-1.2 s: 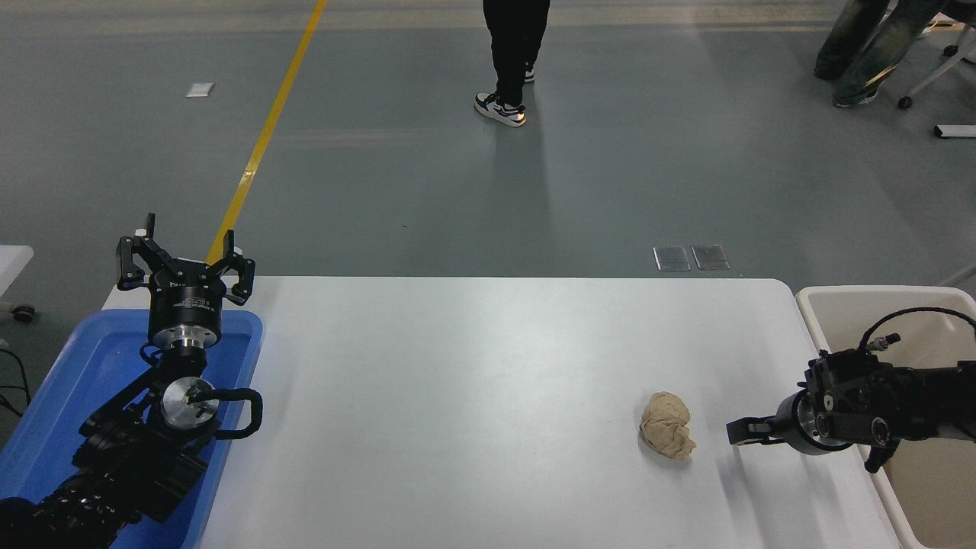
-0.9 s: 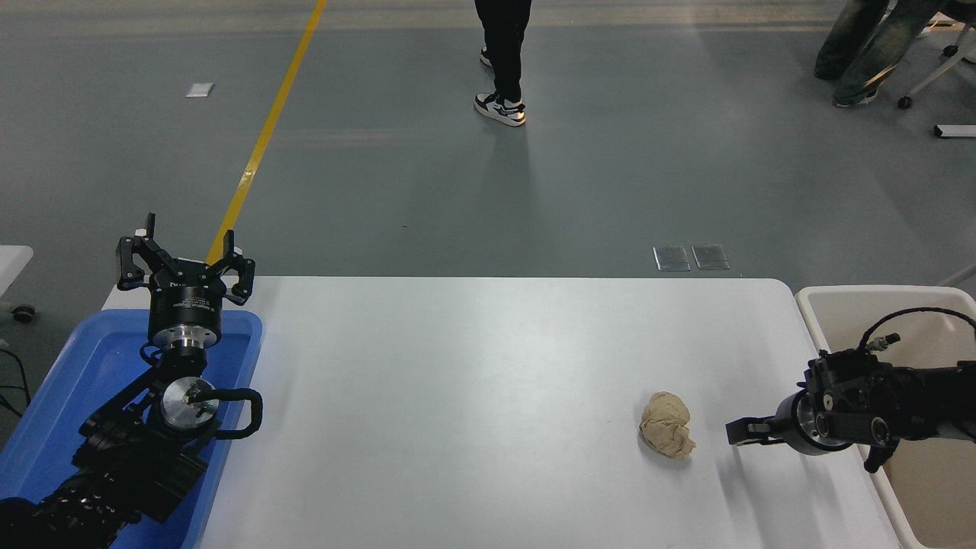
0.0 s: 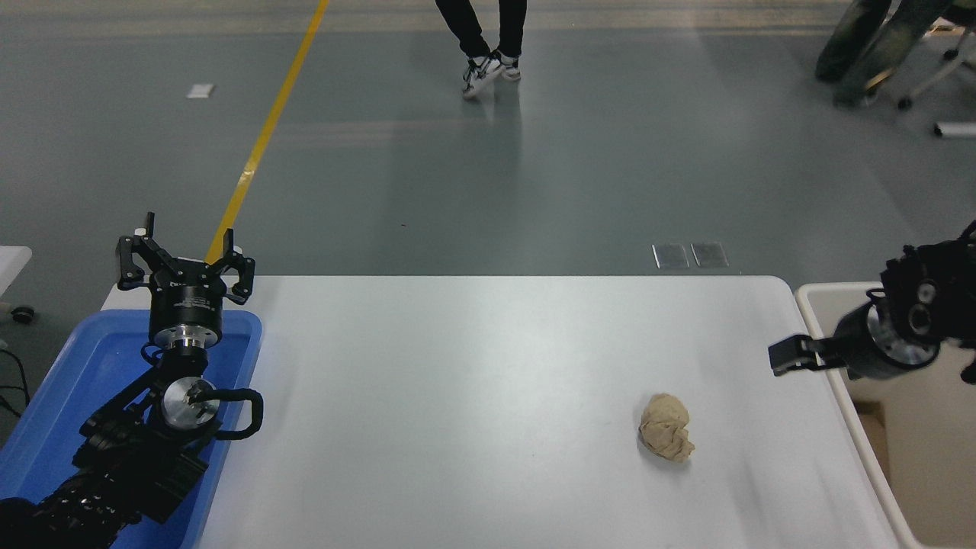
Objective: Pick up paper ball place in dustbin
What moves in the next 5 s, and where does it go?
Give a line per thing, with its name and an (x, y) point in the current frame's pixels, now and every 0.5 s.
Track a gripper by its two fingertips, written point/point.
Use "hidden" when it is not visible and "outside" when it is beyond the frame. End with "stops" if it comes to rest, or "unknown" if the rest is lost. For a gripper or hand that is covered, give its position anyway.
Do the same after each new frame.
crumpled brown paper ball: (666, 425) (666, 425) (666, 425) (666, 425) (666, 425) (666, 425) (666, 425) (690, 397) (742, 333) (805, 287) (905, 275)
robot's right gripper: (777, 378)/(846, 382) (795, 276)/(877, 282) (738, 237)/(826, 234) (667, 279)/(749, 267) (666, 349)/(730, 336) (648, 408)/(705, 396) (649, 420)/(679, 415) (679, 395)/(679, 395) (737, 312)/(737, 312) (784, 261)/(784, 261) (921, 253)/(921, 253)

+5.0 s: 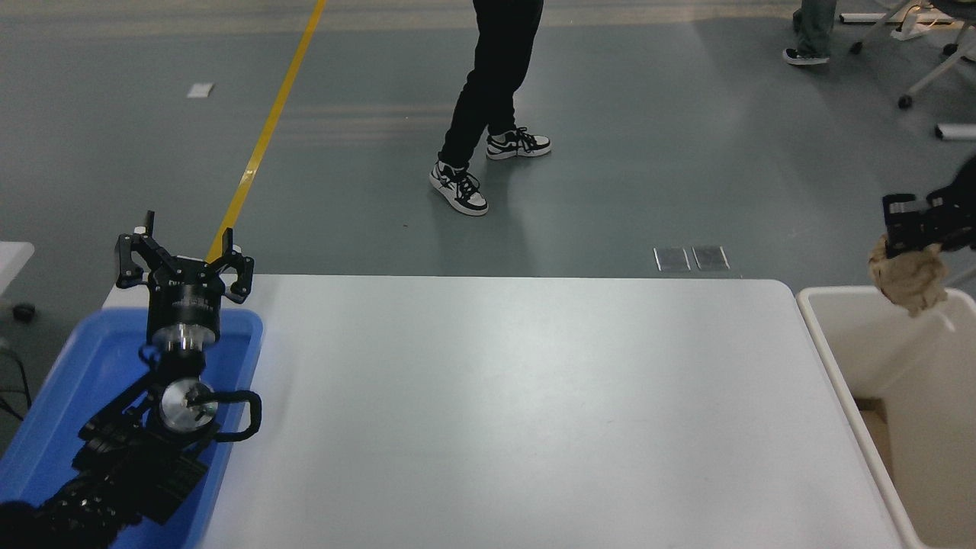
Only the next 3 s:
crumpled brown paper ball: (907, 274) hidden (960, 415) (909, 439) hidden hidden hidden
robot's right gripper: (925, 253)/(925, 253) outside outside (916, 406)/(963, 462) (944, 389)/outside (925, 282)/outside (709, 267)/(781, 268)

